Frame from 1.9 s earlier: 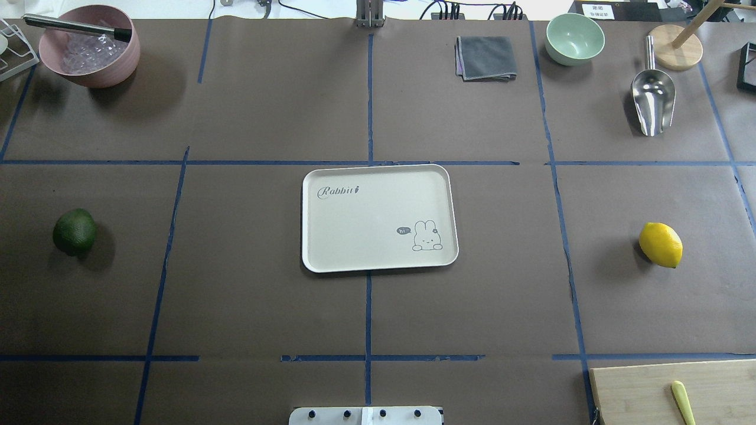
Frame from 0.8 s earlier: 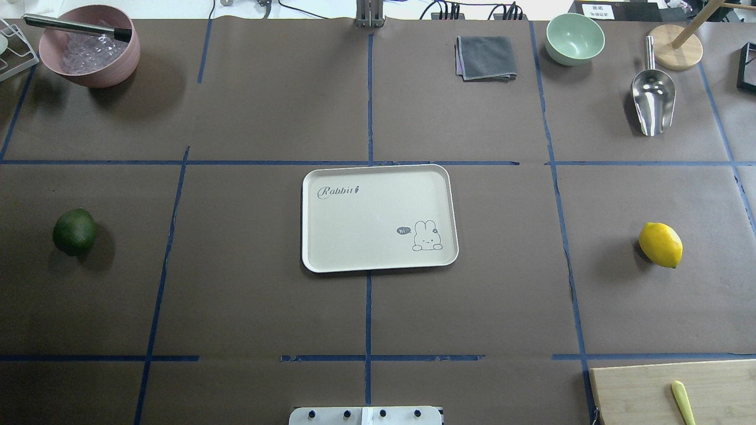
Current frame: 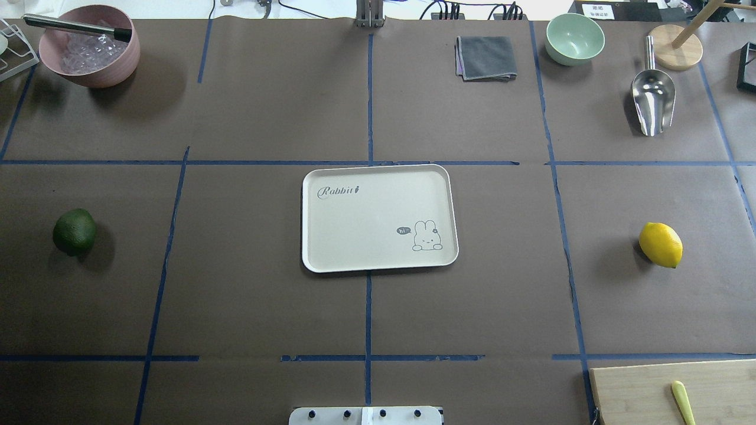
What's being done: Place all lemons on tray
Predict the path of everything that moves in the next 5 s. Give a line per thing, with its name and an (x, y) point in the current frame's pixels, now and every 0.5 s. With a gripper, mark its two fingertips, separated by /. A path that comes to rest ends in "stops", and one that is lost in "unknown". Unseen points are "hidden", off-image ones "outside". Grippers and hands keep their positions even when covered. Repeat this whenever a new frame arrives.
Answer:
yellow lemon: (660, 244) (660, 244) (660, 244) (660, 244) (660, 244) (660, 244) (645, 238) (630, 231) (535, 206) (470, 203) (409, 201)
robot's right gripper: outside outside (719, 212)/(754, 204) (661, 223)/(697, 215) (641, 242)/(678, 230) (641, 250)/(677, 238) (640, 252)/(676, 240) (619, 243)/(645, 236) (497, 207)/(525, 204) (403, 194)/(434, 196) (392, 203)/(422, 207)

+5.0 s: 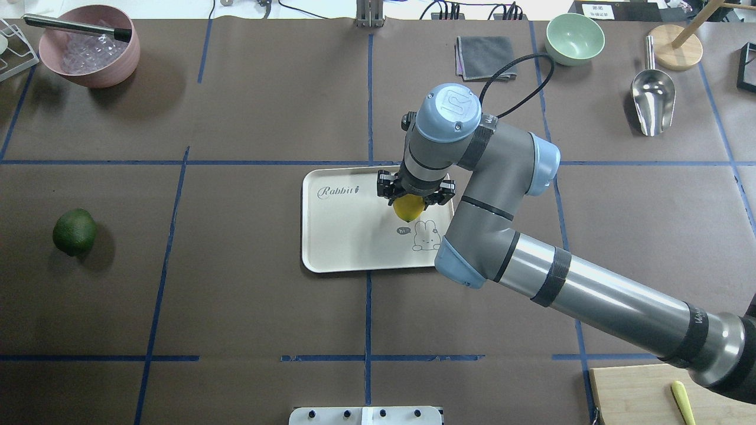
dark green lemon: (74, 231) (74, 231) (74, 231) (74, 231) (74, 231) (74, 231) (74, 231) (74, 231) (74, 231) (83, 225) (146, 206)
robot's left gripper: outside outside outside outside outside (6, 214)/(49, 212) (40, 232)/(83, 233) (56, 239)/(98, 241) (61, 237)/(102, 240) (69, 234)/(99, 237) (123, 203)/(152, 205)
robot's right gripper: (392, 202)/(422, 206) (393, 208)/(422, 213) (394, 210)/(426, 216) (392, 201)/(434, 208) (427, 179)/(471, 189) (493, 175)/(538, 185) (525, 182)/(569, 189) (529, 183)/(574, 190) (531, 183)/(575, 190) (531, 183)/(575, 190) (547, 183)/(592, 190)

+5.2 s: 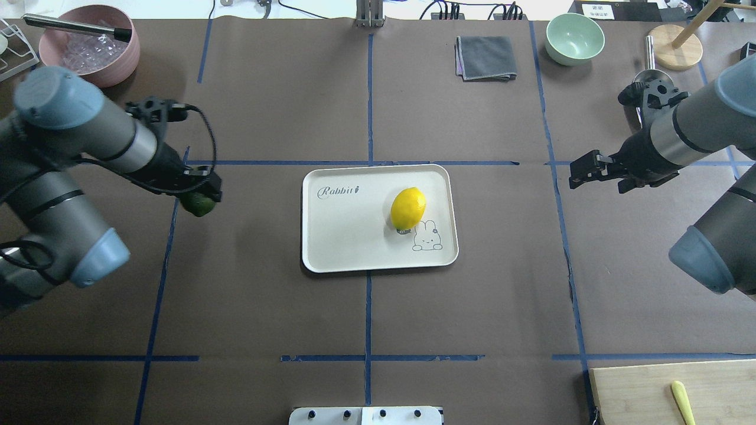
dark green lemon: (196, 194) (246, 199) (296, 204) (346, 210) stops
robot's left gripper: (192, 196)/(221, 196) (311, 197)/(341, 195) (332, 209)/(362, 208) (334, 213)/(364, 212) (332, 215)/(367, 214) (325, 201)/(369, 200) (245, 183)/(292, 181) (90, 166)/(136, 178) outside outside outside
robot's right gripper: (573, 185)/(618, 189) (597, 186)/(642, 187) (597, 186)/(643, 187) (596, 186)/(641, 187) (594, 184)/(639, 185) (599, 178)/(644, 181) (645, 168)/(690, 168) (721, 168)/outside outside outside outside

